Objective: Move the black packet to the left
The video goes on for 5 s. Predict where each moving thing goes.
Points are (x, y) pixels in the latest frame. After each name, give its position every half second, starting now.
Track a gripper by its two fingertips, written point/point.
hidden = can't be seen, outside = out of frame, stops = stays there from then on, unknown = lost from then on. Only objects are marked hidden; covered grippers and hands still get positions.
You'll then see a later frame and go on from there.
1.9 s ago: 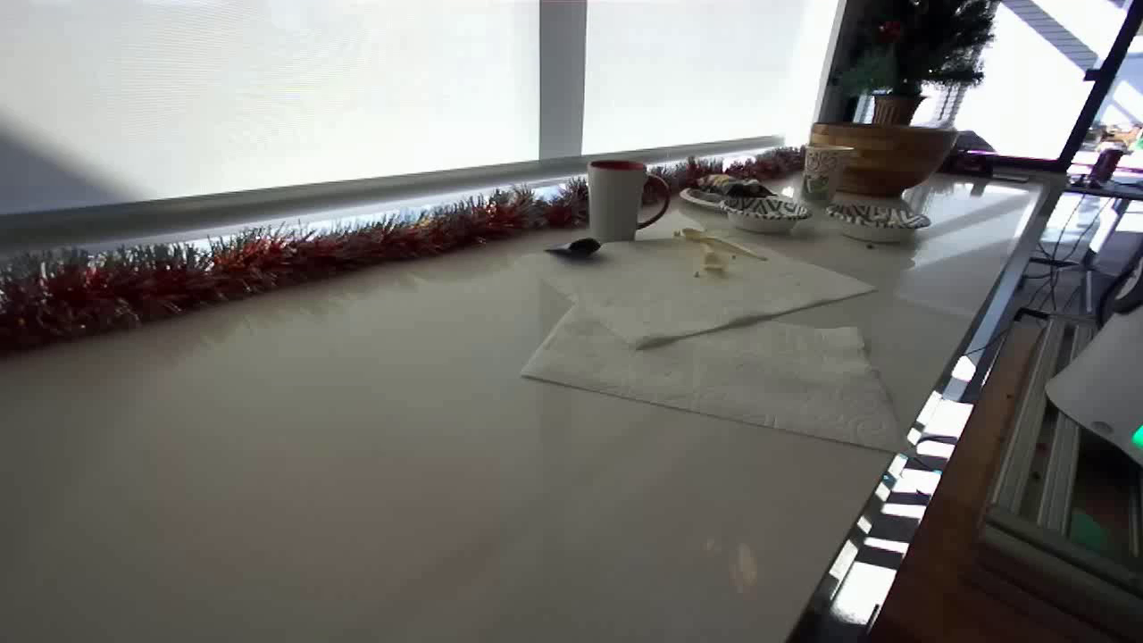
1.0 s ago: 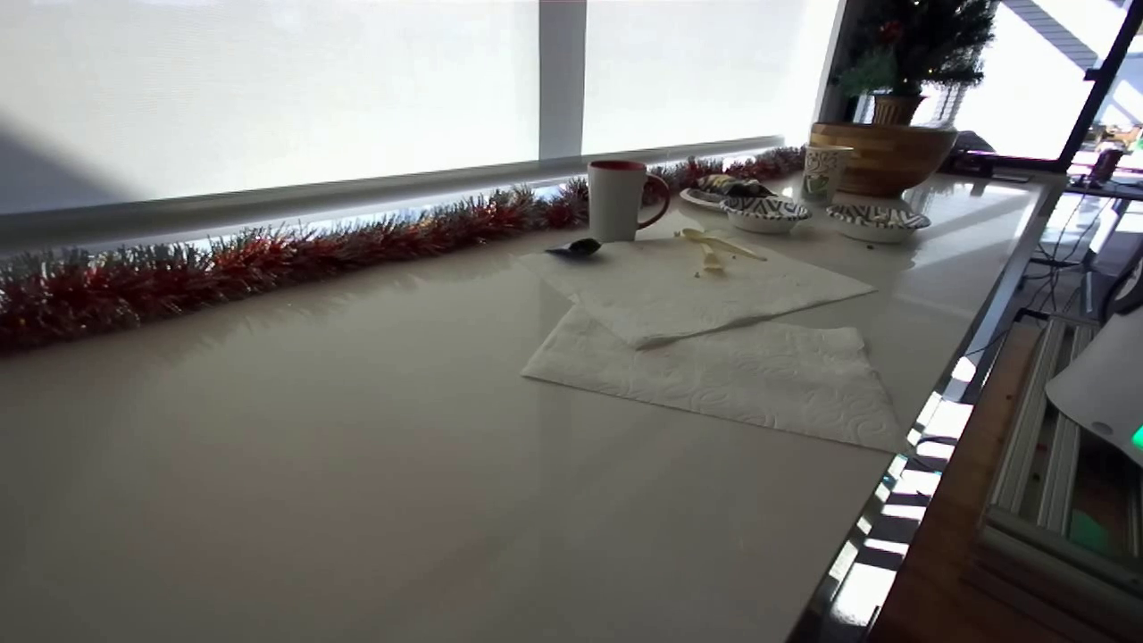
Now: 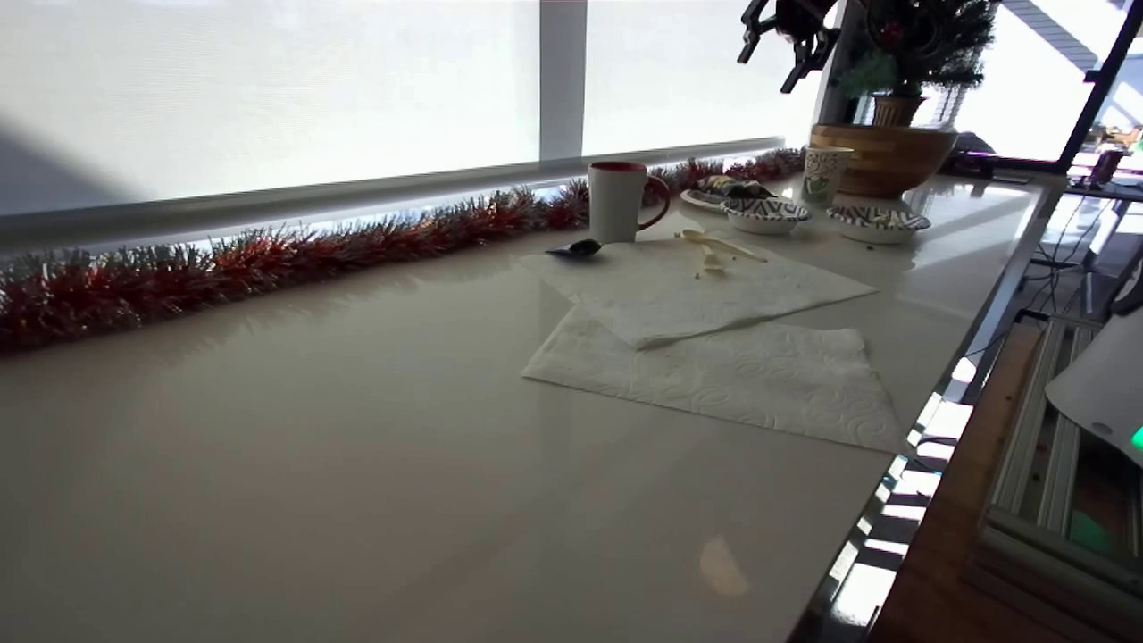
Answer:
gripper: (786, 90)/(746, 64) (787, 123)/(747, 108) (782, 139)/(741, 127) (773, 161)/(733, 150) (766, 176)/(728, 165) (750, 182)/(720, 174) (739, 187)/(726, 183) (733, 186)/(732, 186) (736, 175)/(718, 170) (720, 176)/(694, 172) (723, 184)/(701, 183)

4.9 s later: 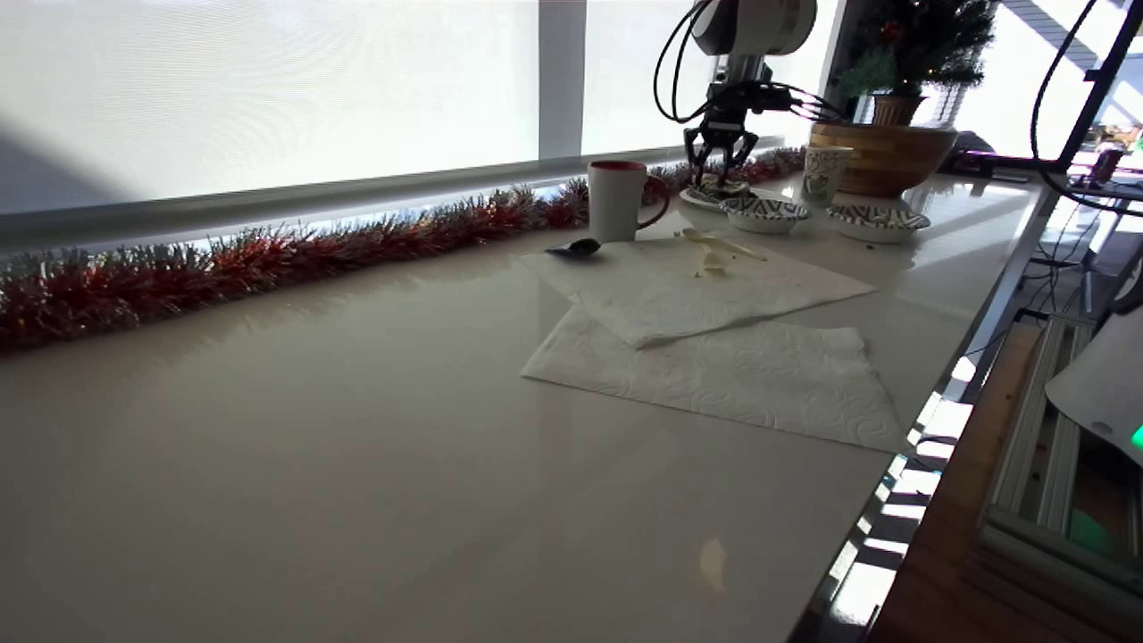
black snack packet: (727, 189) (729, 189) (724, 171) (719, 150) (726, 142) (732, 146) (710, 167) (678, 178) (647, 188) (621, 211) (598, 250)
gripper: (722, 183)/(700, 182) (716, 186)/(714, 186) (714, 165)/(712, 165) (710, 132)/(708, 132) (717, 125)/(715, 125) (723, 126)/(721, 127) (706, 148)/(706, 148) (658, 161)/(658, 161) (658, 160)/(658, 160) (600, 187)/(600, 187) (563, 219)/(563, 219)

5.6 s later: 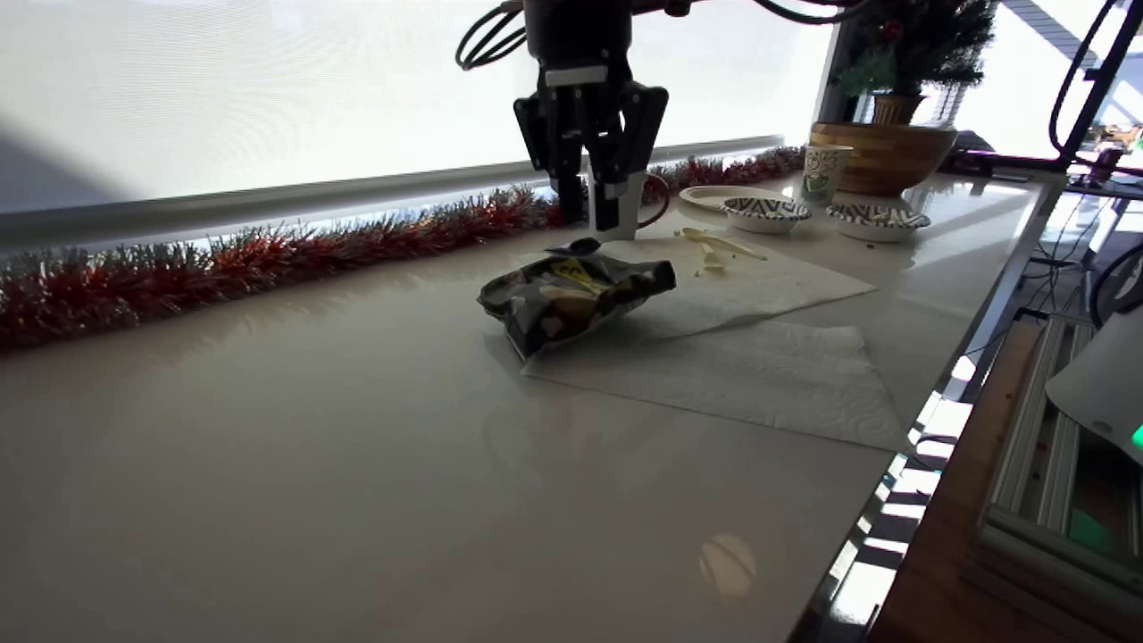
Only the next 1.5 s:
gripper: (574, 219)/(606, 225) (599, 61)/(649, 69) (740, 4)/(772, 3) (869, 9)/(887, 0)

